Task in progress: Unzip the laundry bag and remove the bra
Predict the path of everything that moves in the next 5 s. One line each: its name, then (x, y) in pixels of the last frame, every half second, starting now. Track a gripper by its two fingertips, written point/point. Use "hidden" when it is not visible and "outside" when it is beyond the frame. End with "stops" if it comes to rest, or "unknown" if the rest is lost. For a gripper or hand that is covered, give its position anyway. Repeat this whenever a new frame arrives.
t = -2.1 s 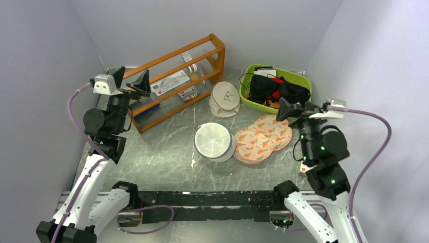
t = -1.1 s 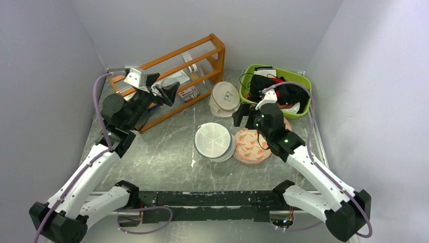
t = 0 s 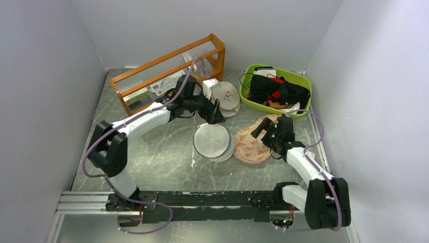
white round mesh laundry bag: (214, 142) (214, 142) (214, 142) (214, 141) (214, 140) (215, 136) (206, 136) (197, 139) (194, 141) stops
robot's left gripper: (217, 112)/(226, 121) (216, 121)/(224, 130) (218, 122)/(220, 124) (213, 119)/(219, 125) (214, 120)/(222, 127) (218, 122)/(218, 122) (199, 128)/(199, 128) (185, 129)/(185, 129) (184, 131)/(184, 131) (184, 136)/(184, 136) (187, 145)/(188, 143)
robot's right gripper: (252, 133)/(266, 143) (258, 129)/(272, 139) (248, 128)/(262, 133) (225, 132)/(238, 132) (222, 132)/(224, 131) (221, 126)/(223, 126) (210, 123)/(222, 118) (210, 127)/(223, 121) (207, 126)/(219, 121) (205, 131)/(208, 130) (201, 125)/(202, 125)

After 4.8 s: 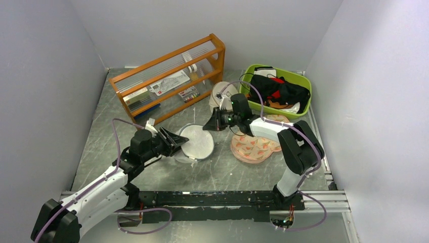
robot's left gripper: (185, 144)/(188, 139) (187, 144)/(187, 144) (186, 146)/(186, 146) (187, 145)/(187, 145) (187, 145)/(187, 145) (186, 145)/(186, 145) (184, 146)/(184, 146) (178, 147)/(183, 141) (171, 122)/(184, 124) (198, 136)/(206, 148) (201, 142)/(204, 147)
robot's right gripper: (203, 128)/(203, 128) (209, 123)/(219, 120) (206, 167)/(213, 161) (197, 168)/(203, 164) (199, 161)/(203, 158) (196, 160)/(198, 159) (206, 154)/(206, 154) (215, 151)/(216, 151) (210, 149)/(211, 149) (208, 148)/(208, 148) (207, 149)/(207, 148)

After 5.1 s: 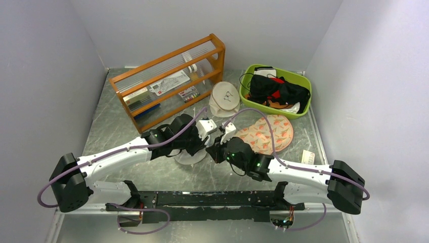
white round mesh laundry bag: (191, 144) (195, 146) (199, 146) (198, 147) (197, 148) (198, 149) (198, 149) (194, 152) stops
dark red bra: hidden hidden (200, 145) (196, 147) (195, 148) (197, 148) (196, 149) (190, 151) stops
robot's left gripper: (202, 143)/(204, 146) (202, 139)/(202, 139) (198, 140)/(200, 143) (196, 137)/(203, 149) (197, 140)/(199, 142) (196, 137)/(196, 137) (195, 136)/(200, 143) (196, 139)/(198, 142) (195, 136)/(195, 136) (193, 136)/(194, 136) (191, 134)/(200, 145)
robot's right gripper: (207, 148)/(207, 148) (220, 134)/(220, 134) (219, 136)/(219, 136) (207, 144)/(207, 144) (203, 145)/(203, 145) (216, 137)/(216, 137) (213, 141)/(213, 141) (201, 148)/(201, 148) (212, 137)/(213, 137) (211, 140)/(212, 140) (207, 146)/(207, 146)

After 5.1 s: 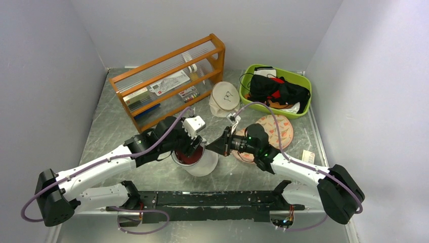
white round mesh laundry bag: (195, 155) (195, 155) (196, 155) (197, 157) (198, 158) (196, 155) (193, 152) (191, 151) (192, 152) (191, 153) (186, 154)
dark red bra: (191, 153) (190, 152) (192, 154) (196, 158) (198, 161) (197, 160) (195, 158) (194, 157) (199, 158) stops
robot's left gripper: (191, 134)/(200, 146) (191, 133)/(200, 144) (196, 140)/(196, 140) (198, 141)/(198, 141) (202, 143)/(202, 143) (197, 132)/(197, 132) (189, 123)/(189, 123) (184, 123)/(184, 123) (183, 124)/(183, 124) (175, 132)/(175, 132) (157, 135)/(169, 134)
robot's right gripper: (206, 147)/(206, 146) (205, 146)/(206, 146) (206, 144)/(206, 144) (205, 142)/(205, 142) (201, 143)/(201, 142) (209, 139)/(214, 136) (207, 151)/(222, 144) (209, 156)/(225, 150) (218, 156)/(227, 153) (220, 139)/(221, 139) (214, 141)/(215, 140)

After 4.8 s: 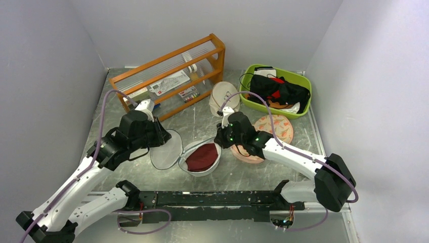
white round mesh laundry bag: (188, 154) (184, 155) (184, 155) (192, 155) (196, 154) (200, 154) (200, 153) stops
robot's left gripper: (168, 135)/(170, 135) (152, 136)/(170, 134) (146, 139)/(164, 137) (157, 143)/(173, 142) (179, 151)/(194, 155) (191, 143)/(191, 143) (191, 143)/(191, 143) (189, 141)/(189, 141) stops
robot's right gripper: (215, 140)/(215, 140) (215, 140)/(216, 140) (216, 140)/(217, 140) (216, 140)/(217, 140) (215, 141)/(216, 141) (217, 141)/(218, 140) (214, 133)/(224, 128) (199, 147)/(209, 138) (190, 166)/(198, 155) (188, 173)/(197, 159) (190, 157)/(193, 154)

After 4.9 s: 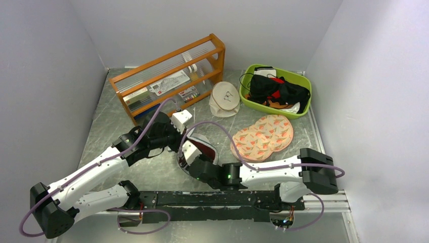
dark red bra: (198, 154) (198, 155) (198, 156) (199, 155) (198, 155) (199, 154) (203, 146) (210, 137) (224, 129) (248, 109) (270, 92)
robot's left gripper: (189, 140)/(189, 140) (189, 140)/(189, 140) (189, 140)/(189, 140) (189, 140)/(189, 140) (189, 139)/(189, 139) (190, 139)/(190, 139) (189, 139)/(189, 139) (189, 139)/(189, 139) (186, 136)/(190, 140) (182, 133)/(193, 142) (179, 129)/(191, 139)
robot's right gripper: (190, 161)/(195, 155) (189, 157)/(194, 152) (186, 159)/(194, 152) (181, 163)/(194, 151) (188, 154)/(189, 153) (198, 147)/(198, 146) (203, 140)/(204, 140) (211, 133)/(211, 133) (229, 123)/(230, 123) (247, 99)/(248, 99) (276, 81)/(277, 81)

